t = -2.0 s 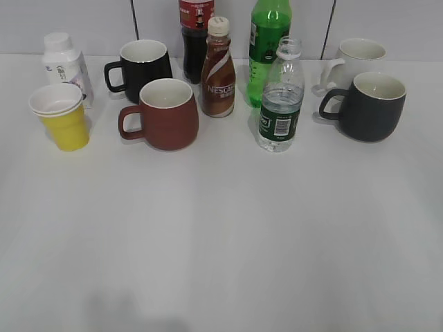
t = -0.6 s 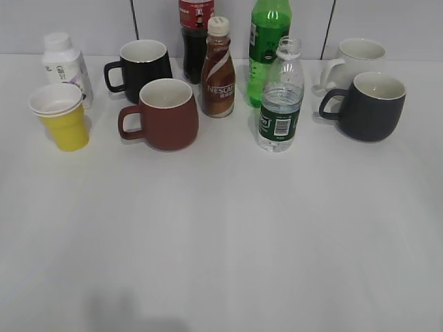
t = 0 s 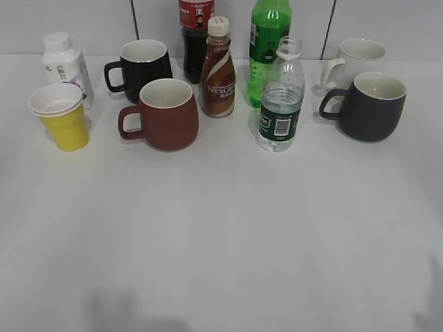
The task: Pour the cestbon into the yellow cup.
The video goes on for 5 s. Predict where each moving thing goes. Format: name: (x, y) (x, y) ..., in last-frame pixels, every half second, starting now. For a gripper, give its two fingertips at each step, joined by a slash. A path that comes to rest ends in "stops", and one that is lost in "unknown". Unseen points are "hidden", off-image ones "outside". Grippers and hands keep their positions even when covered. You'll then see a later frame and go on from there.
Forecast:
yellow paper cup: (62, 117) (62, 117) (62, 117) (62, 117) (62, 117) (64, 116) (66, 115) (67, 116) (68, 121) (69, 135) (82, 142)
robot's left gripper: outside outside outside (13, 136)/(36, 140) (36, 145)/(73, 151) (52, 127)/(87, 133) (55, 107)/(90, 111) (61, 109)/(89, 113) (56, 122)/(82, 127) (60, 140)/(85, 147) (84, 136)/(107, 145)
robot's right gripper: outside outside (403, 67)/(440, 58) (371, 53)/(406, 44) (369, 55)/(403, 47) (369, 54)/(403, 47) (369, 54)/(403, 47) (326, 96)/(357, 85) (295, 125)/(330, 111) (274, 129)/(305, 113) (263, 121)/(294, 107)

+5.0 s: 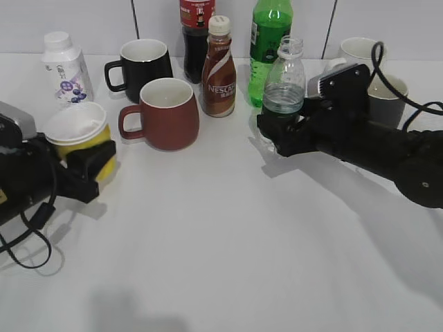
yellow paper cup: (83, 142) (105, 157) (151, 161) (178, 156) (195, 146) (205, 146) (215, 151) (217, 152) (217, 153) (218, 152) (221, 157)
clear water bottle with dark green label: (284, 98) (285, 96) (285, 96) (279, 75) (271, 75) (271, 79) (274, 80) (275, 81) (274, 79) (274, 73) (273, 68)
robot's left gripper: (86, 137)/(109, 147) (112, 150)/(132, 164) (158, 154)/(176, 172) (191, 146)/(209, 166) (201, 138)/(219, 158) (221, 140)/(239, 162) (220, 143)/(238, 166) (220, 144)/(238, 167) (221, 144)/(239, 167) (222, 143)/(240, 166) (225, 147)/(242, 172)
robot's right gripper: (262, 121)/(292, 107) (259, 119)/(283, 108) (260, 117)/(281, 106) (258, 91)/(279, 73) (248, 97)/(265, 69) (252, 102)/(265, 71) (257, 93)/(267, 61) (259, 91)/(266, 57) (261, 86)/(267, 52) (261, 79)/(266, 45) (262, 73)/(266, 39)

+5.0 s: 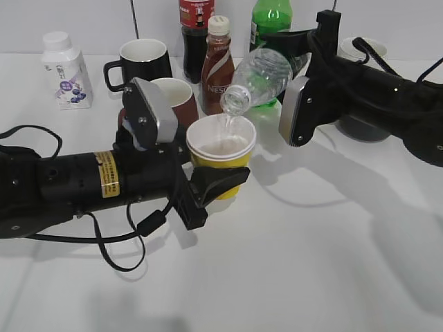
yellow paper cup: (221, 157) (222, 159) (223, 161) (223, 162) (223, 162) (222, 161) (219, 149) (209, 129) (184, 129) (158, 129) (127, 125)
clear water bottle with dark green label: (273, 68) (273, 65) (273, 63) (273, 62) (276, 60) (279, 57) (281, 47) (286, 47) (288, 49) (291, 51) (293, 54)
robot's left gripper: (225, 147)/(242, 172) (228, 150)/(244, 176) (228, 151)/(244, 178) (228, 152)/(244, 178) (228, 152)/(244, 178) (228, 152)/(244, 178) (224, 139)/(242, 162) (213, 120)/(233, 143) (199, 124)/(220, 142) (180, 125)/(202, 141) (128, 123)/(151, 135)
robot's right gripper: (262, 72)/(266, 38) (263, 68)/(267, 34) (267, 63)/(271, 30) (268, 61)/(271, 28) (268, 61)/(271, 28) (265, 62)/(274, 27) (261, 62)/(280, 31) (262, 68)/(284, 47) (267, 67)/(291, 49) (270, 75)/(293, 58) (271, 75)/(294, 59)

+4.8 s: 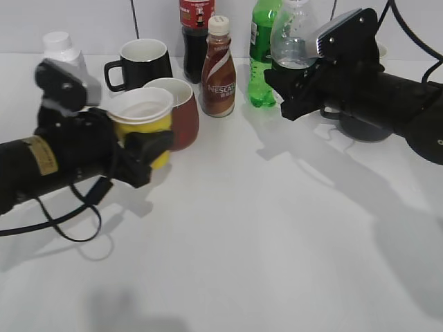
yellow paper cup: (143, 129) (104, 119) (72, 103) (83, 111) (89, 116) (87, 117) (77, 122) (73, 127) stops
clear water bottle with dark green label: (293, 53) (293, 55) (294, 55) (294, 55) (294, 56) (293, 61) (287, 85) (285, 94) stops
robot's left gripper: (146, 124)/(169, 138) (106, 115)/(130, 126) (72, 101)/(98, 110) (83, 108)/(107, 117) (86, 111)/(113, 120) (81, 110)/(113, 121) (60, 118)/(94, 127) (53, 119)/(88, 129) (59, 136)/(93, 146) (59, 146)/(92, 157) (47, 159)/(84, 171)
robot's right gripper: (270, 75)/(294, 58) (272, 77)/(295, 61) (272, 78)/(295, 62) (272, 79)/(295, 63) (272, 79)/(295, 63) (272, 81)/(295, 65) (265, 112)/(286, 99) (264, 117)/(285, 105) stops

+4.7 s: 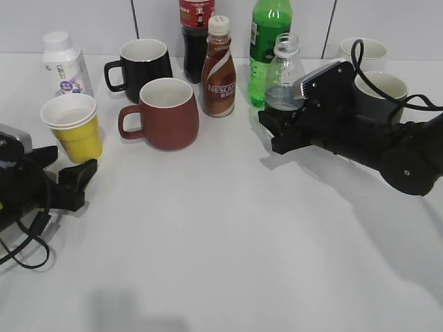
robot's left gripper: (56, 154)/(91, 165) (38, 157)/(76, 167) (31, 143)/(69, 152) (19, 128)/(55, 134) outside/(30, 99) outside outside outside stops
robot's right gripper: (264, 117)/(284, 104) (264, 117)/(284, 104) (261, 130)/(288, 116) (275, 147)/(304, 135) (287, 160)/(317, 149) (301, 154)/(333, 143) (307, 142)/(340, 131) (411, 66)/outside outside outside outside

